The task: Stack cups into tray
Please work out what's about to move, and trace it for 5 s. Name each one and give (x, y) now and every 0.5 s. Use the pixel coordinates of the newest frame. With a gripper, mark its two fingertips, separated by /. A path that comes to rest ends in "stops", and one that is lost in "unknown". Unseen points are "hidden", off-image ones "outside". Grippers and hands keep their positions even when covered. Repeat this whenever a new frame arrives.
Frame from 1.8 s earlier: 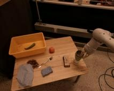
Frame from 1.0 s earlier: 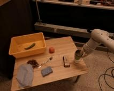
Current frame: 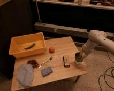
robot's right gripper: (86, 61)/(75, 53) (85, 60)/(75, 52) (86, 60)/(75, 52) (86, 60)/(75, 52) (86, 60)/(76, 52) (86, 60)/(75, 53) (85, 61)/(74, 54) (84, 62)/(73, 55) (81, 63)/(72, 57) (80, 62)/(74, 59) (80, 62)/(74, 59)

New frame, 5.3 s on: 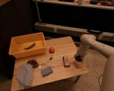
green cup: (78, 60) (80, 54) (74, 48) (66, 42) (60, 38) (55, 36) (50, 35) (44, 35) (40, 36) (37, 38) (37, 38)
white paper cup: (78, 61) (80, 56) (74, 50) (66, 43) (60, 39) (55, 37) (49, 36) (44, 36) (39, 37) (36, 39) (36, 39)
robot's right gripper: (80, 62)/(74, 58) (80, 56)/(77, 54) (75, 50)/(72, 48) (67, 43)/(63, 42) (60, 40)/(57, 39) (56, 38)/(52, 37) (50, 37)/(46, 36) (44, 37)/(41, 36) (39, 38)/(36, 37) (37, 40)/(33, 39) (37, 40)/(33, 39)

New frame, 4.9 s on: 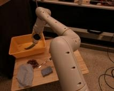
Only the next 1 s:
robot's right gripper: (37, 40)/(33, 39) (38, 40)/(31, 38) (41, 40)/(29, 37)

